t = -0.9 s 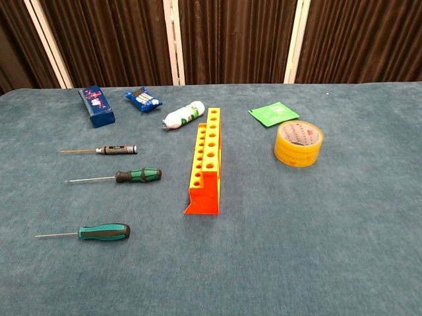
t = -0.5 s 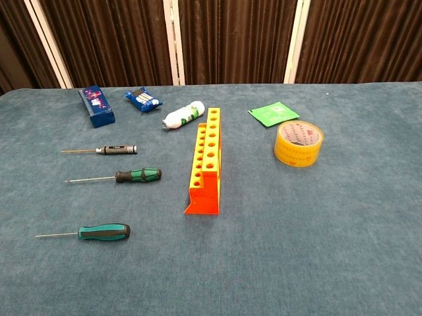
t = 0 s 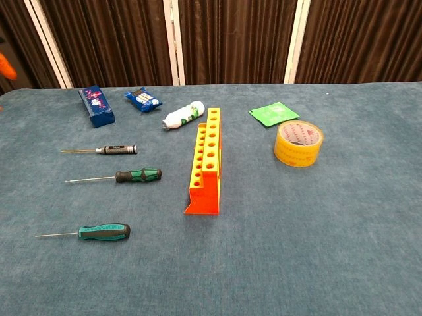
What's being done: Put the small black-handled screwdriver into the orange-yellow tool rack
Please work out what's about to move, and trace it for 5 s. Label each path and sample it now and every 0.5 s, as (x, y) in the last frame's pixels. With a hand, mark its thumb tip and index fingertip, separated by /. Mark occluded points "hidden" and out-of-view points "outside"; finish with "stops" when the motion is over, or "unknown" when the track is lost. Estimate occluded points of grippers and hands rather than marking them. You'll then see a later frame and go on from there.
small black-handled screwdriver: (103, 150) (103, 150) (103, 150) (103, 150) (103, 150) (103, 150) (106, 148) (132, 119) (174, 68) (211, 61) (234, 61)
left robot hand: (1, 109)/(15, 77) (64, 125)/(69, 109) (98, 139)/(101, 127) (112, 148)/(116, 135) (122, 153)/(125, 140) (129, 156)/(131, 143) (133, 149)/(132, 139) (155, 107)/(151, 96) (190, 42)/(183, 31) (223, 25)/(214, 15) (245, 20)/(234, 10)

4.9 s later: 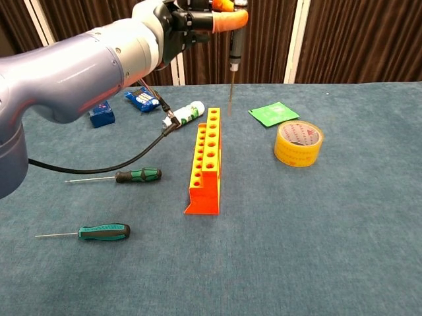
small black-handled screwdriver: (235, 59) (229, 69) (226, 75) (225, 79) (224, 77) (223, 79) (218, 95) (212, 114) (211, 128) (212, 130) (212, 133)
left robot hand: (246, 17)/(235, 8) (240, 30)/(229, 20) (237, 37)/(226, 28) (236, 41)/(225, 32) (236, 38)/(224, 29) (235, 42)/(223, 33) (228, 61)/(217, 51) (219, 84)/(209, 73) (220, 99)/(212, 89) (220, 103)/(211, 92) (215, 108)/(206, 94)

